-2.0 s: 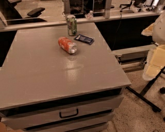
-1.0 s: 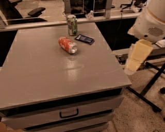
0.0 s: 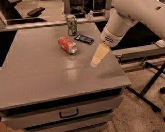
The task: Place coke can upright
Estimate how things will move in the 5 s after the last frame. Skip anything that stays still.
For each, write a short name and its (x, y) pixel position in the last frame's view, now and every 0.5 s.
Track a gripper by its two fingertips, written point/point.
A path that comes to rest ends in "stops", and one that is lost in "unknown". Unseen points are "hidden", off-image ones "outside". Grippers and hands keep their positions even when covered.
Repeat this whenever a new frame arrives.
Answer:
red coke can: (68, 45) (68, 45) (68, 45) (68, 45) (68, 45) (68, 45) (68, 45) (68, 45) (67, 44) (65, 42) (63, 35)
robot gripper: (93, 65)/(103, 36) (91, 64)/(101, 34) (79, 58)/(94, 31) (64, 52)/(88, 31) (55, 49)/(83, 31) (50, 45)/(78, 30) (48, 44)/(76, 30) (51, 46)/(75, 34) (53, 46)/(72, 35) (56, 44)/(68, 35) (54, 38)/(63, 30)

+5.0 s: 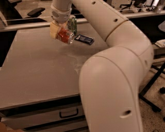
red coke can: (63, 35) (66, 34) (70, 36) (72, 38) (73, 39) (74, 40) (73, 42) (76, 42) (77, 41) (74, 41) (76, 47)
robot gripper: (54, 38)/(63, 30) (57, 37)/(64, 29) (61, 38)/(67, 28) (65, 39)/(70, 29) (66, 39)/(71, 29) (67, 40)/(72, 30) (67, 42)/(73, 32) (69, 42)/(76, 32) (70, 40)/(77, 30) (67, 40)/(74, 30) (69, 47)/(76, 38)

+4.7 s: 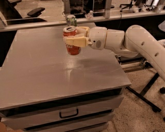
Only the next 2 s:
red coke can: (72, 40) (78, 51) (81, 54) stops
robot gripper: (64, 40)/(72, 30) (72, 51)/(79, 42) (76, 56)/(83, 46) (79, 59)/(87, 44) (85, 64)/(95, 37)

